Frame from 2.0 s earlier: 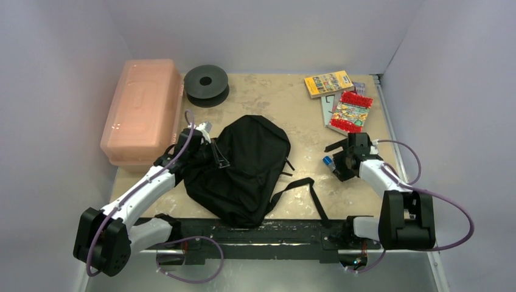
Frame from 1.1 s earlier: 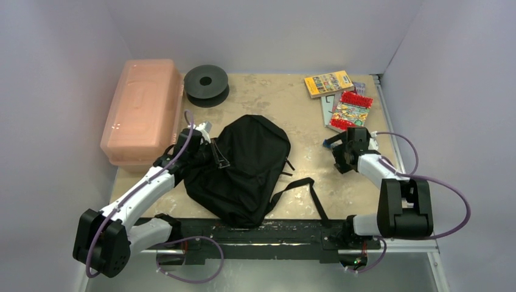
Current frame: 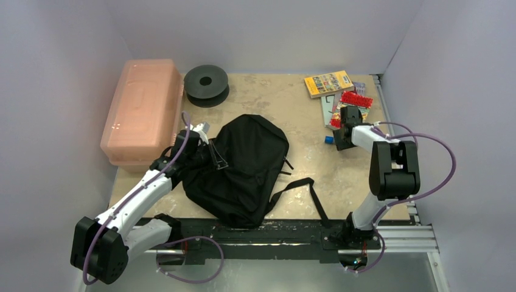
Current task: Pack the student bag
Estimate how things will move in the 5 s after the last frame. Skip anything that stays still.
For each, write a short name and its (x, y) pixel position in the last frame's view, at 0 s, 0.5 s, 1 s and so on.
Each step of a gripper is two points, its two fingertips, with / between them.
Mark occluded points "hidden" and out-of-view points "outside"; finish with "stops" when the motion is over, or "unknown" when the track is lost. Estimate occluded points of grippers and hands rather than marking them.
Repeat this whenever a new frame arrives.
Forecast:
blue-capped glue stick: (334, 140) (325, 137) (277, 153) (241, 168) (240, 172) hidden hidden hidden hidden hidden hidden
robot's left gripper: (227, 165)/(227, 165) (228, 165)/(228, 165) (228, 165)/(228, 165) (228, 165)/(228, 165) (228, 166)/(228, 166) (228, 166)/(228, 166) (227, 170)/(227, 170) (227, 172)/(227, 172) (226, 171)/(226, 171) (217, 167)/(232, 163) (239, 172)/(253, 175)
robot's right gripper: (338, 139)/(339, 146) (334, 139)/(338, 145) (255, 137)/(260, 135) (237, 166)/(241, 162) (237, 175)/(239, 172) (232, 176)/(235, 173) (229, 188)/(231, 185) (230, 182)/(238, 177) (236, 169)/(247, 163) (253, 176)/(263, 169) (259, 170)/(259, 170)

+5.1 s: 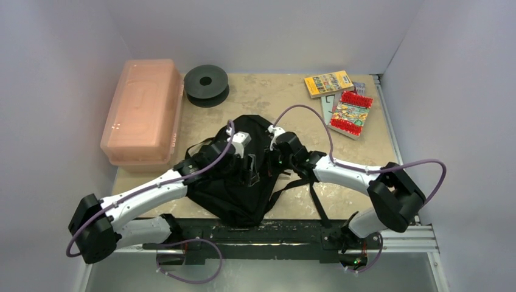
black backpack: (238, 171) (238, 171) (238, 171) (238, 171) (238, 171) (237, 170) (237, 170) (242, 167) (245, 166) (247, 167) (249, 167)
robot's left gripper: (244, 173)/(258, 178) (257, 174)/(269, 180) (261, 177)/(268, 180) (260, 179)/(269, 184) (260, 179)/(263, 180) (258, 172)/(258, 172) (245, 170)/(245, 170) (217, 151)/(217, 151) (214, 151)/(217, 151) (223, 163)/(240, 162) (242, 186)/(259, 188)
robot's right gripper: (260, 170)/(260, 170) (272, 170)/(280, 171) (272, 178)/(280, 181) (271, 176)/(278, 179) (272, 178)/(273, 178) (273, 178)/(273, 178) (274, 177)/(274, 177) (281, 171)/(281, 171) (286, 169)/(288, 170) (280, 137)/(294, 137) (275, 131)/(288, 130)

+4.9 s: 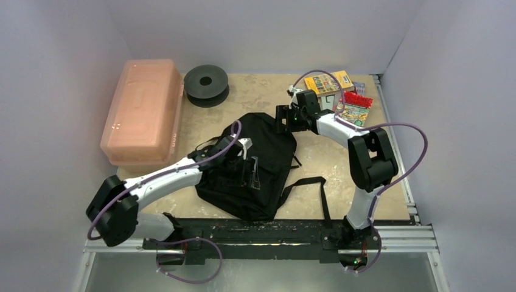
black backpack: (248, 167) (251, 164) (242, 161) (239, 162) (240, 164) (242, 162) (243, 161) (243, 161) (243, 163) stops
robot's left gripper: (242, 186)/(259, 187) (238, 178)/(256, 177) (230, 154)/(248, 156) (258, 160)/(269, 164) (272, 159)/(276, 161) (272, 160)/(272, 160) (274, 150)/(274, 150) (274, 151)/(274, 151) (273, 150)/(273, 150) (274, 156)/(274, 156) (268, 154)/(272, 156)
robot's right gripper: (273, 129)/(289, 128) (294, 138)/(294, 138) (283, 140)/(283, 140) (282, 138)/(282, 138) (283, 139)/(283, 139) (285, 145)/(294, 144) (265, 171)/(270, 168) (267, 168)/(270, 167) (270, 165)/(274, 164) (271, 163)/(276, 162) (270, 163)/(270, 163)

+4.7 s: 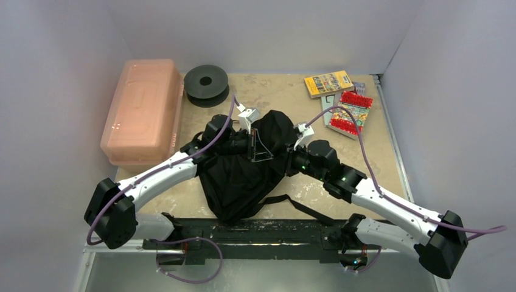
black backpack: (244, 165) (244, 167) (244, 169) (245, 169) (245, 169) (244, 169) (244, 169) (244, 169) (252, 168) (256, 168) (257, 168)
robot's left gripper: (273, 156)/(273, 156) (259, 155)/(267, 160) (267, 169)/(269, 170) (270, 170)/(270, 170) (269, 165)/(269, 165) (269, 164)/(269, 164) (267, 165)/(267, 165) (266, 167)/(266, 167) (265, 164)/(268, 166) (277, 147)/(288, 154) (291, 149)/(292, 150)
robot's right gripper: (269, 163)/(271, 162) (275, 164)/(275, 164) (272, 165)/(272, 165) (274, 166)/(274, 166) (275, 165)/(282, 163) (270, 172)/(276, 170) (277, 168)/(277, 168) (293, 145)/(293, 145) (305, 131)/(305, 131) (303, 134)/(303, 134) (306, 136)/(306, 136)

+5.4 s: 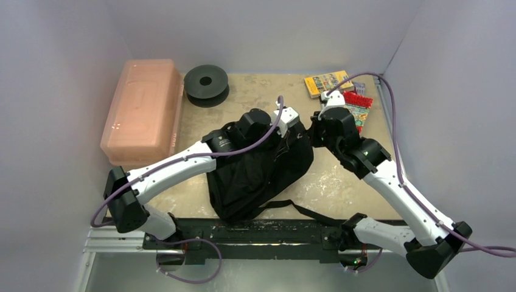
robot's left gripper: (288, 148)/(289, 148) (283, 149)/(283, 149) (276, 154)/(276, 154) (282, 156)/(282, 156) (293, 177)/(293, 177) (292, 179)/(294, 180) (283, 157)/(294, 161) (293, 162)/(297, 164) (295, 164)/(297, 164) (295, 158)/(299, 161) (294, 164)/(299, 167)
robot's right gripper: (310, 130)/(310, 130) (318, 97)/(318, 97) (310, 94)/(311, 94) (287, 141)/(300, 142) (295, 150)/(304, 151) (294, 155)/(307, 157) (301, 165)/(302, 166) stops

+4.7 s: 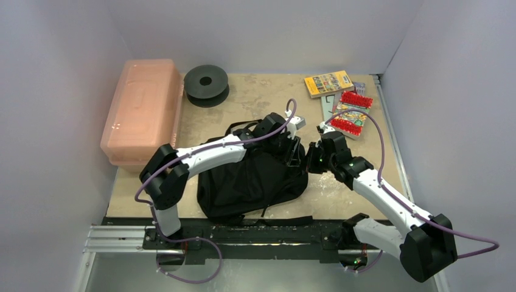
black backpack: (250, 173) (250, 173) (249, 173) (247, 172) (245, 171) (243, 172) (241, 172) (241, 172) (241, 172) (242, 169) (244, 165)
robot's left gripper: (296, 162)/(300, 164) (293, 165)/(299, 168) (293, 155)/(293, 155) (283, 132)/(283, 132) (247, 125)/(247, 125) (237, 130)/(241, 130) (269, 142)/(283, 139) (280, 163)/(286, 165) (287, 167)/(289, 168) (271, 152)/(271, 152) (274, 147)/(274, 147)
robot's right gripper: (300, 166)/(300, 166) (300, 166)/(300, 166) (299, 166)/(299, 166) (297, 164)/(297, 164) (300, 163)/(300, 163) (298, 163)/(298, 163) (292, 161)/(292, 161) (289, 156)/(289, 156) (289, 155)/(289, 155) (284, 140)/(298, 142) (268, 129)/(282, 133)

